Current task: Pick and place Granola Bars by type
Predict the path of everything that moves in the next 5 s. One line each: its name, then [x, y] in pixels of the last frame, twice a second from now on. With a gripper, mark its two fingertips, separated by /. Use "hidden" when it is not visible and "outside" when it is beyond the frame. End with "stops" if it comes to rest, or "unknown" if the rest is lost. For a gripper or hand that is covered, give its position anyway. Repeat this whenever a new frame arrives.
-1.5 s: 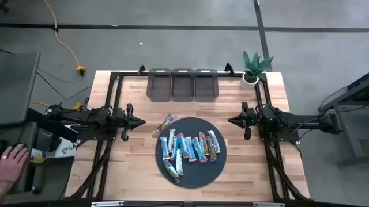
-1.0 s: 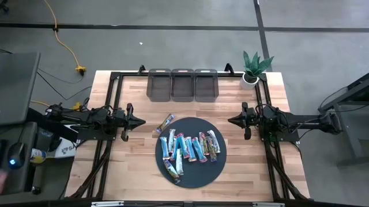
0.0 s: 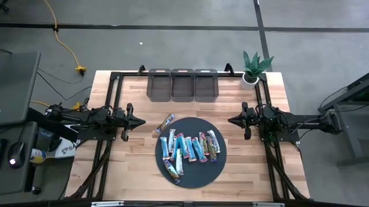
right gripper: [228, 120]/[228, 121] [228, 120]/[228, 121] [228, 120]/[228, 121] [228, 120]/[228, 121] [228, 120]/[228, 121] [228, 119]/[228, 121] [228, 116]/[228, 118] [229, 102]/[229, 105] [204, 92]/[204, 97] [182, 91]/[181, 96] [174, 89]/[174, 94]

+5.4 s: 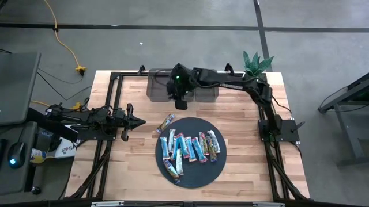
right gripper: [169, 95]/[170, 99] [166, 107]/[169, 111] [164, 116]/[168, 120] [164, 118]/[168, 122] [163, 119]/[169, 124] [164, 118]/[170, 124] stops

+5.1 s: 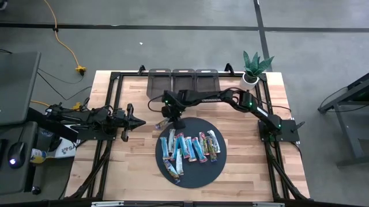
brown and purple granola bar: [164, 121] [158, 120] [157, 97] [155, 73] [156, 67] [159, 72] [163, 78] [164, 82] [165, 86] [165, 87] hidden
right gripper: [166, 118]/[168, 121] [161, 117]/[163, 120] [161, 96]/[161, 99] [160, 75]/[158, 77] [161, 70]/[158, 72] [163, 76]/[160, 77] [165, 81]/[162, 82] [166, 83]/[162, 84] [167, 84]/[162, 86] [164, 84]/[161, 89] [163, 96]/[162, 102]

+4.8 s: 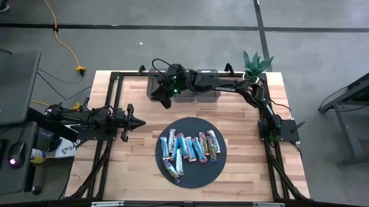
right gripper: [161, 86]/[160, 92] [165, 111]/[166, 116] [169, 134]/[171, 140] [172, 155]/[173, 161] [172, 167]/[171, 173] [174, 170]/[169, 175] [174, 169]/[169, 174] [174, 170]/[169, 174] [172, 171]/[170, 173] [173, 172]/[170, 174] [173, 174]/[171, 175]

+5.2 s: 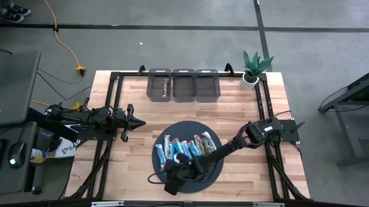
brown and blue granola bar: hidden hidden [151, 132] [149, 102] [155, 78] [160, 69] [161, 75] [160, 81] [160, 83] [158, 85] [153, 87]
right gripper: [172, 173]/[170, 175] [164, 155]/[161, 157] [156, 137]/[153, 139] [152, 104]/[149, 106] [157, 80]/[154, 82] [162, 72]/[159, 72] [162, 78]/[159, 78] [162, 83]/[159, 82] [162, 85]/[158, 84] [163, 84]/[157, 83] [164, 79]/[159, 79]

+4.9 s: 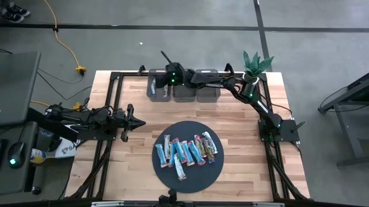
right gripper: [163, 81]/[157, 81] [168, 72]/[163, 74] [182, 71]/[180, 75] [193, 90]/[192, 95] [194, 110]/[194, 116] [193, 129]/[194, 135] [196, 136]/[195, 141] [199, 139]/[197, 143] [203, 142]/[198, 145] stops

